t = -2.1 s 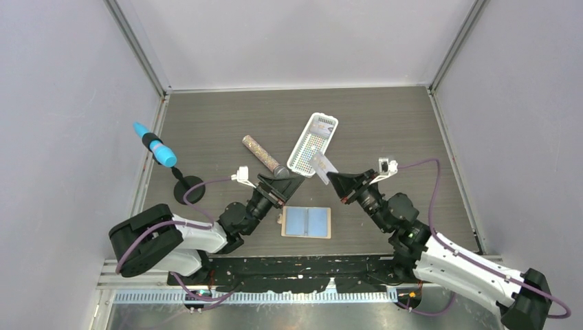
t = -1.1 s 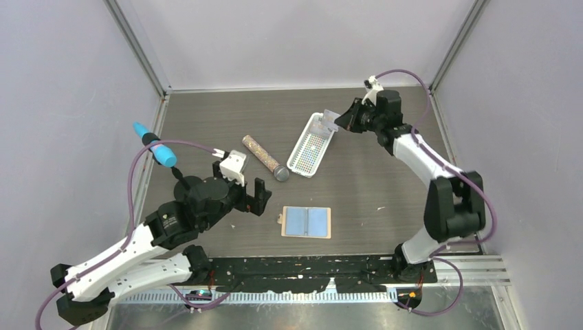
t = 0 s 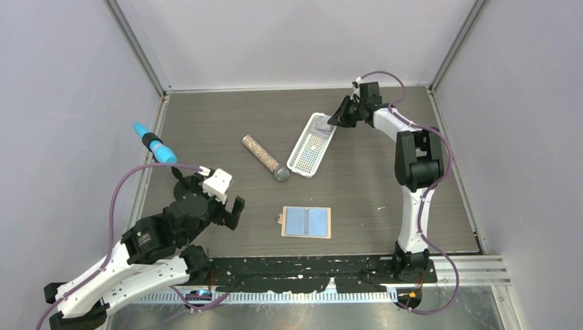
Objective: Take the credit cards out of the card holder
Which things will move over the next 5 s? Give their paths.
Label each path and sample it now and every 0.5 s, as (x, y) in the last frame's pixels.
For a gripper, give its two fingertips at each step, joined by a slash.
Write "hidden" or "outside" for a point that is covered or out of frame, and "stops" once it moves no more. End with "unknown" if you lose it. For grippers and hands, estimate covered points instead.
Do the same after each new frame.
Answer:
robot's left gripper: (218, 188)/(245, 204) (217, 187)/(244, 204) (217, 187)/(244, 204) (216, 187)/(243, 203) (216, 187)/(243, 203) (215, 187)/(242, 203) (215, 187)/(242, 203) (230, 197)/(254, 212) (258, 214)/(278, 224) (270, 218)/(287, 223) (278, 222)/(290, 225)
robot's right gripper: (328, 123)/(329, 123) (327, 123)/(328, 124) (328, 122)/(331, 123) (330, 122)/(334, 124) (332, 120)/(335, 123) (334, 109)/(338, 112) (322, 142)/(328, 143) (315, 204)/(322, 204) (321, 218)/(329, 218) (318, 218)/(325, 218) (317, 219)/(325, 219)

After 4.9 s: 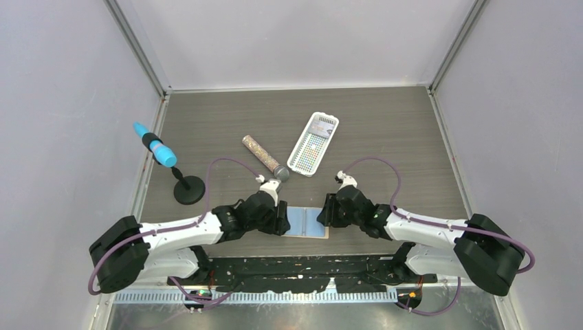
robot's left gripper: (277, 222)/(289, 226) (285, 222)/(288, 223) (289, 225)/(291, 225) (288, 228)/(290, 229) (289, 230)/(291, 231) (290, 230)/(292, 230) (276, 224)/(285, 227) (278, 225)/(284, 227) (281, 228)/(287, 229) (275, 226)/(286, 228) (277, 226)/(290, 229)
robot's right gripper: (318, 219)/(325, 219) (312, 219)/(320, 219) (306, 217)/(313, 217) (316, 218)/(326, 219) (314, 221)/(323, 221) (315, 216)/(324, 217) (312, 219)/(321, 219) (308, 218)/(315, 218) (312, 216)/(313, 216) (324, 216)/(325, 216) (322, 215)/(335, 211)

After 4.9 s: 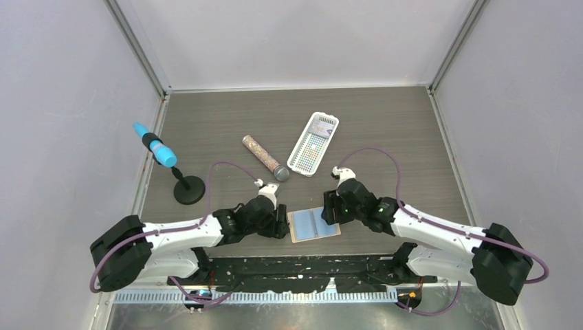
robot's left gripper: (276, 226)/(289, 229) (284, 223)/(296, 226) stops
robot's right gripper: (323, 216)/(335, 212) (316, 215)/(332, 212) (304, 220)/(320, 217) (296, 224)/(312, 220) (299, 224)/(311, 221) (303, 221)/(316, 218) (321, 214)/(335, 211) (304, 217)/(317, 214) (297, 225)/(312, 220) (296, 229)/(311, 224) (294, 230)/(311, 224)

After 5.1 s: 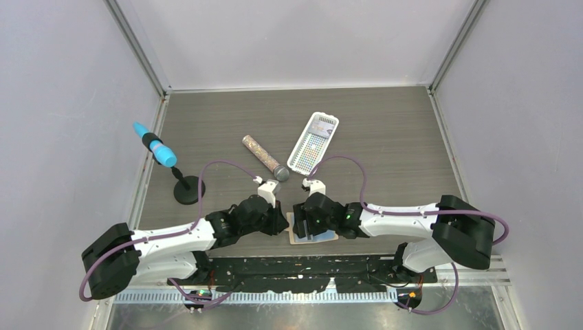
robot's right gripper: (294, 230)/(311, 224) (296, 229)/(312, 224) (301, 226)/(318, 221) (306, 223)/(323, 218) (319, 217)/(337, 213) (313, 217)/(324, 214) (299, 220)/(306, 218) (299, 221)/(305, 220) (297, 222)/(303, 221) stops

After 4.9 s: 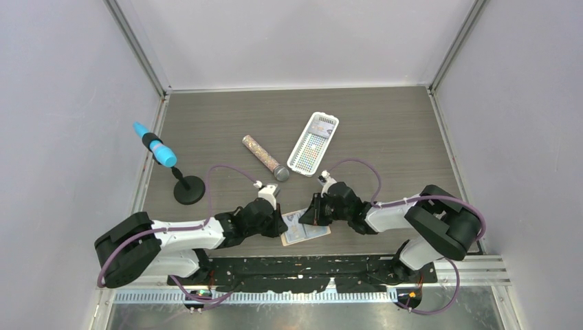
silver credit card: (294, 226) (300, 224) (307, 222) (310, 219) (308, 214) (306, 216) (304, 221) (305, 230) (306, 240) (305, 239) (303, 228)
robot's left gripper: (286, 226)/(287, 227) (285, 226)/(285, 226) (284, 226)/(284, 226) (285, 219)/(295, 221) (300, 216)/(308, 219) (303, 220)/(304, 220) (297, 225)/(298, 226) (297, 242)/(297, 242) (299, 245)/(299, 245) (298, 246)/(298, 246) (285, 228)/(297, 240)
robot's right gripper: (299, 221)/(300, 221) (303, 220)/(303, 220) (309, 217)/(310, 217) (316, 212)/(316, 212) (316, 209)/(316, 209) (315, 211)/(316, 211) (314, 218)/(318, 214) (311, 222)/(313, 217) (308, 230)/(310, 226) (307, 232)/(307, 231) (305, 223)/(305, 223)

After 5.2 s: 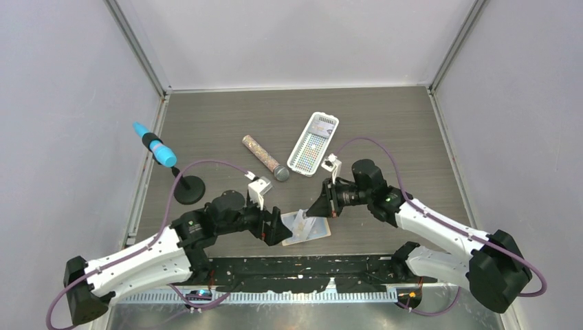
silver credit card: (302, 224) (313, 177) (326, 128) (327, 122) (325, 124) (324, 125) stops
robot's left gripper: (275, 218)/(292, 232) (245, 201)/(269, 216) (230, 203)/(254, 220) (228, 203)/(252, 220) (226, 202)/(251, 219) (226, 202)/(250, 218) (225, 201)/(249, 217) (224, 201)/(249, 217) (225, 201)/(250, 217) (252, 211)/(273, 220) (283, 213)/(301, 215)
robot's right gripper: (307, 213)/(307, 212) (322, 162)/(322, 162) (337, 126)/(337, 127) (337, 119)/(337, 119) (335, 123)/(335, 123) (334, 124)/(334, 125) (335, 122)/(338, 126) (333, 122)/(337, 125) (334, 133)/(342, 136) (322, 199)/(329, 198) (322, 219)/(327, 218)

